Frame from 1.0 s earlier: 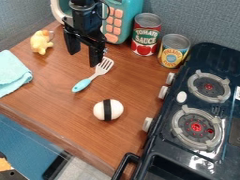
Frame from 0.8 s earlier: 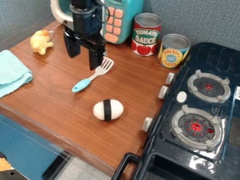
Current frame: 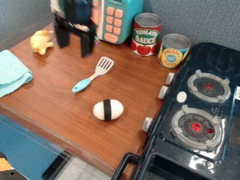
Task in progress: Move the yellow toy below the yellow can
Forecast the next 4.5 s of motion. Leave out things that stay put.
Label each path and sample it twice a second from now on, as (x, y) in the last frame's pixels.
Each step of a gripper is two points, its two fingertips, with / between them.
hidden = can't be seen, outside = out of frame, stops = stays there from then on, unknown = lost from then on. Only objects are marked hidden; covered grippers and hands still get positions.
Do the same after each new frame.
yellow plush toy: (41, 42) (41, 42) (41, 42) (42, 42) (43, 43) (55, 38) (98, 41) (143, 64) (151, 76) (150, 77)
black robot gripper: (63, 47)/(86, 56) (24, 31)/(48, 34) (12, 38)/(34, 39) (23, 43)/(44, 44) (34, 49)/(48, 49) (45, 40)/(60, 42) (87, 40)/(102, 44) (132, 63)/(147, 68) (141, 77)/(155, 81) (139, 79)/(155, 84)

